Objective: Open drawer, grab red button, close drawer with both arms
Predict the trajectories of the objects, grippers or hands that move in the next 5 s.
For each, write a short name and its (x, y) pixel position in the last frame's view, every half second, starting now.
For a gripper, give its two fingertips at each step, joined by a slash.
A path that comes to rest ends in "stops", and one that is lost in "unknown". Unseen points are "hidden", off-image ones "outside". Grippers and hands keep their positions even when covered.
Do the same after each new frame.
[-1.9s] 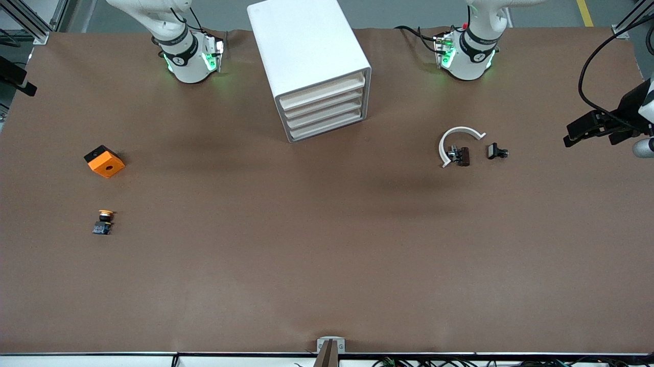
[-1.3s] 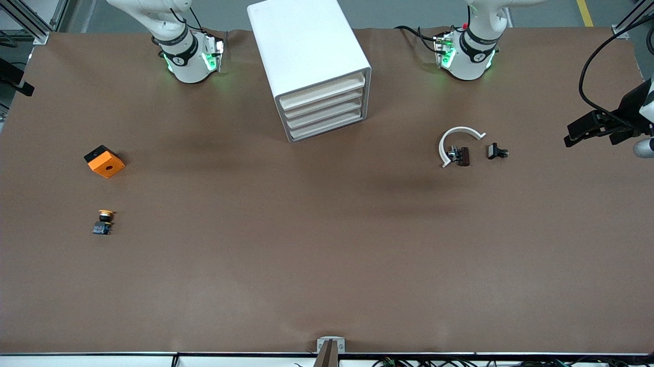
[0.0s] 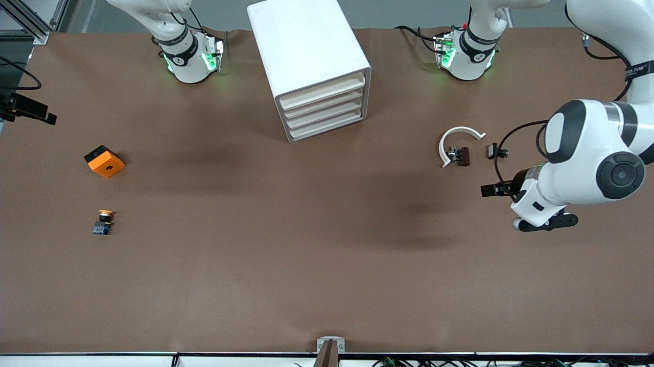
robot's left gripper: (486, 191)/(519, 187) (454, 199)/(480, 181) (420, 206)/(432, 177) (388, 196)/(395, 166) (382, 178)/(387, 152) (373, 150)/(378, 129) (363, 123)/(366, 109) (356, 111)/(358, 100) (354, 101)/(356, 91) (353, 92)/(353, 86) (352, 90)/(353, 87)
robot's right gripper: (14, 115)/(53, 119) (20, 126)/(58, 127) (13, 129)/(52, 131) (8, 141)/(49, 143) (11, 142)/(52, 144) (28, 138)/(66, 147) (90, 135)/(124, 149) (130, 132)/(161, 150) (156, 129)/(185, 149) (174, 133)/(201, 154) (188, 132)/(215, 153)

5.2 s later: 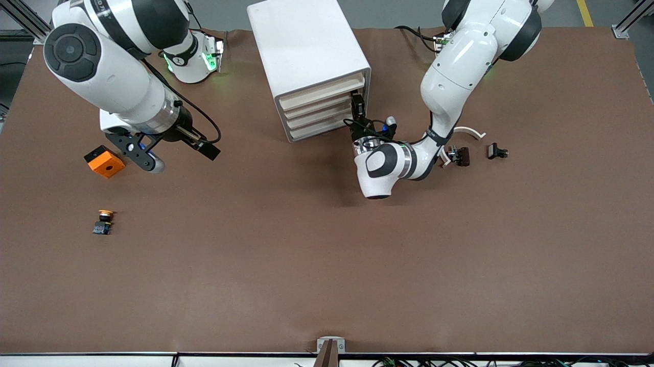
white drawer: (311, 68) (317, 85) (323, 99) (325, 105) (327, 110) stops
red push button: hidden (341, 98) (350, 107) (352, 114) (354, 119) (354, 119) (357, 122) (359, 125) (361, 127) stops
robot's left gripper: (352, 90)/(353, 88) (359, 105)/(359, 102) (366, 117)/(367, 116) (371, 126)/(371, 124) (371, 132)/(373, 124) (377, 145)/(382, 126) (384, 153)/(398, 129) (390, 175)/(410, 154) (388, 201)/(408, 181) (391, 212)/(413, 194) (396, 221)/(421, 206)
robot's right gripper: (188, 132)/(215, 153) (206, 130)/(231, 152) (221, 129)/(247, 151) (269, 118)/(296, 138) (306, 111)/(333, 130) (329, 107)/(355, 124) (331, 116)/(355, 133) (335, 122)/(358, 138) (335, 122)/(358, 138) (339, 125)/(351, 133) (340, 127)/(349, 134)

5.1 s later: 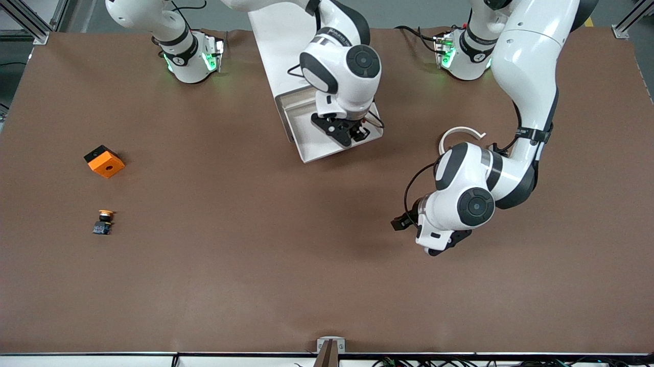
white drawer: (327, 110) (327, 110) (327, 110) (327, 110) (327, 109) (324, 104) (318, 88) (312, 71) stops
red push button: (357, 131) (308, 154) (249, 175) (189, 196) (138, 215) (134, 223) (136, 226) (134, 225) (129, 223) stops
robot's left gripper: (397, 221)/(422, 206) (391, 218)/(417, 205) (371, 198)/(399, 189) (347, 173)/(376, 167) (337, 162)/(365, 157) (327, 153)/(354, 146) (318, 139)/(344, 131) (311, 126)/(337, 118) (309, 121)/(334, 113) (308, 120)/(333, 112) (306, 117)/(331, 108)
robot's right gripper: (338, 132)/(348, 139) (292, 165)/(305, 172) (217, 199)/(231, 202) (173, 221)/(186, 222) (125, 228)/(138, 229) (122, 236)/(135, 237) (124, 238)/(136, 238) (122, 237)/(135, 237) (117, 236)/(129, 236) stops

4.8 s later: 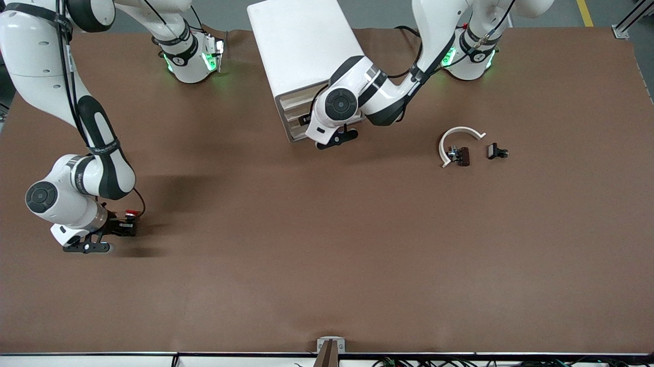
robot's left gripper: (308, 119)/(333, 111) (306, 118)/(331, 108) (310, 129)/(335, 118) (336, 170)/(361, 158) (383, 178)/(412, 170) (440, 170)/(471, 163) (471, 158)/(503, 153) (519, 124)/(553, 119) (553, 106)/(590, 102) (558, 101)/(596, 99) (565, 136)/(606, 136)
robot's right gripper: (117, 233)/(129, 233) (114, 232)/(130, 232) (108, 232)/(135, 232) (73, 212)/(105, 212) (25, 169)/(63, 169) outside/(36, 142) outside/(13, 125) outside/(32, 109) outside/(19, 91) outside/(28, 101) outside/(28, 101)

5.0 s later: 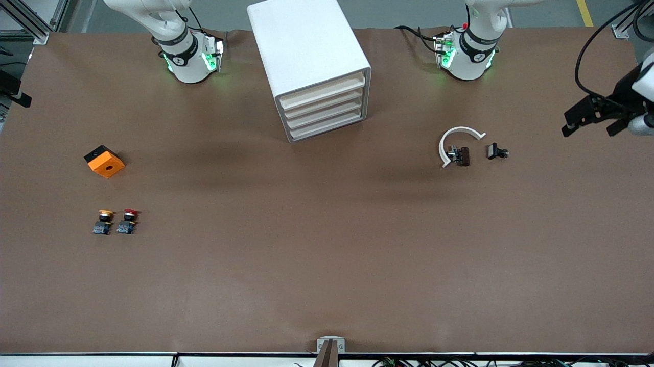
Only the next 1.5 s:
robot's left gripper: (564, 133)/(606, 132) (563, 160)/(605, 160) (569, 158)/(613, 158) (576, 157)/(619, 156)
robot's right gripper: outside/(28, 101) outside/(34, 93) stops

